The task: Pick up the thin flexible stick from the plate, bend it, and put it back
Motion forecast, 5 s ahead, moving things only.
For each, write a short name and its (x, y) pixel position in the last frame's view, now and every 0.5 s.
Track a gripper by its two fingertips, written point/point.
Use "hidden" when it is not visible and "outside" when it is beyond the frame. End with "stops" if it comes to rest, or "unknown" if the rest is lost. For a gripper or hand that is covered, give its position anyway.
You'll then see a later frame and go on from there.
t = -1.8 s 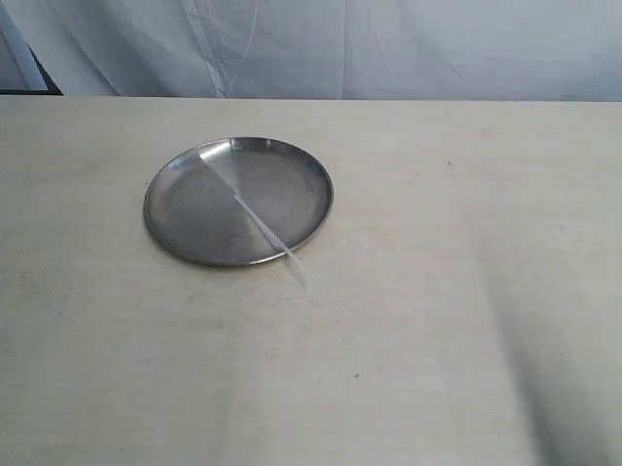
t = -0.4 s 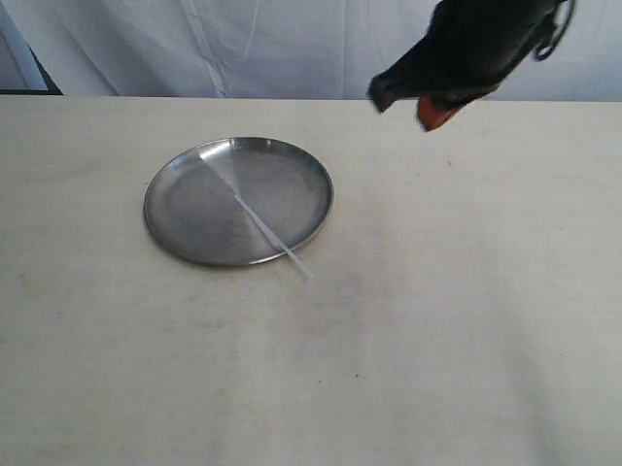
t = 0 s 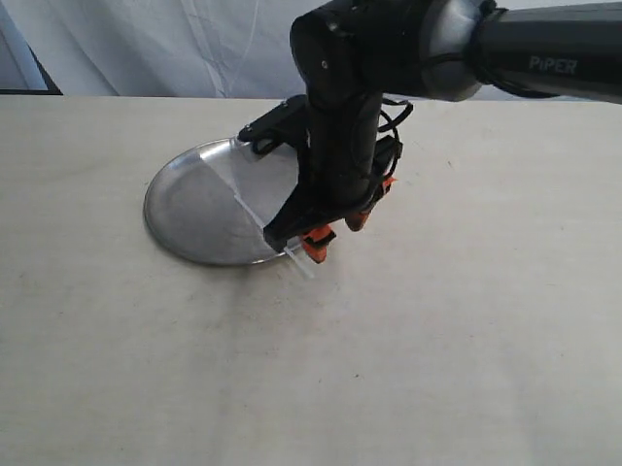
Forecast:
thin translucent glow stick: (274, 236) (274, 236) (273, 235) (260, 217) (248, 208) (235, 198) (207, 189) (131, 172) (133, 170) (131, 185) (118, 205)
robot's left gripper: outside outside outside outside outside outside outside outside (69, 149)/(69, 149) (109, 150)/(95, 101) (84, 99)/(83, 96)
robot's right gripper: (315, 253)/(352, 221) (281, 281)/(319, 250) (285, 288)/(312, 265) (298, 251)/(301, 249) (301, 166)/(304, 163) (353, 249)/(357, 246) (266, 302)/(270, 298) (216, 294)/(220, 290) (211, 249)/(216, 246) (207, 282)/(211, 279) (195, 315)/(199, 312)

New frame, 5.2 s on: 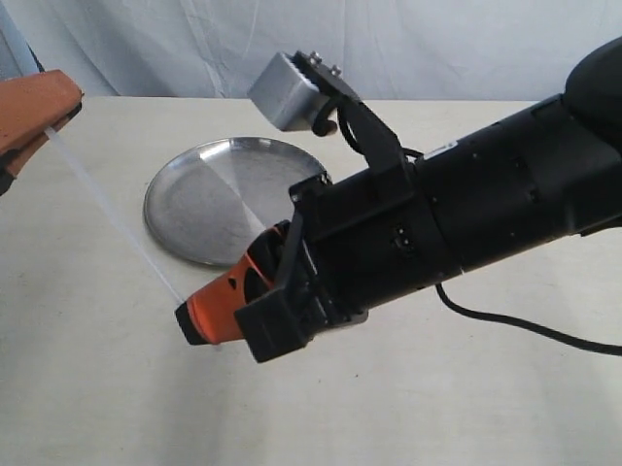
thin translucent glow stick: (114, 214) (118, 213) (118, 183) (121, 201) (182, 219) (229, 228) (211, 204) (238, 195) (255, 177) (258, 161) (252, 148)
robot's left gripper: (82, 94)/(81, 91) (106, 142)/(106, 141) (83, 17)/(82, 14) (144, 91)/(146, 91) (254, 97)/(255, 97) (250, 39)/(252, 39) (230, 41)/(232, 42) (266, 55)/(268, 55) (257, 55)/(259, 55) (268, 33)/(270, 33) (243, 8)/(254, 13)
robot's right gripper: (184, 317)/(188, 314) (161, 286)/(166, 282) (195, 274)/(199, 270) (133, 244)/(138, 240) (263, 172)/(263, 172) (304, 275)/(331, 253) (243, 300)/(314, 257) (189, 313)/(264, 275) (228, 285)/(230, 283) (284, 250)/(287, 248) (260, 265)/(263, 263)

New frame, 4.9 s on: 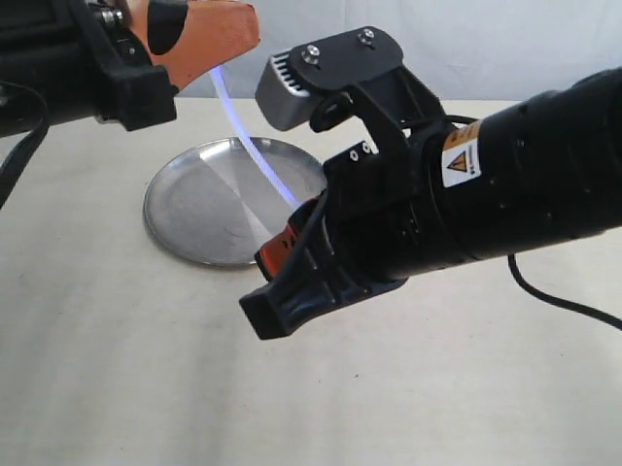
thin translucent glow stick: (254, 152) (244, 131) (219, 155) (225, 169) (238, 182) (242, 196) (243, 202) stops
robot's left gripper: (253, 20)/(256, 21) outside outside outside outside outside outside outside outside outside outside
robot's right gripper: (263, 264)/(265, 262) (275, 247)/(277, 246) (254, 235)/(255, 233) (246, 211)/(248, 211) (244, 209)/(265, 195) (319, 146)/(320, 146) (465, 214)/(466, 214) (519, 135)/(520, 134) outside outside outside

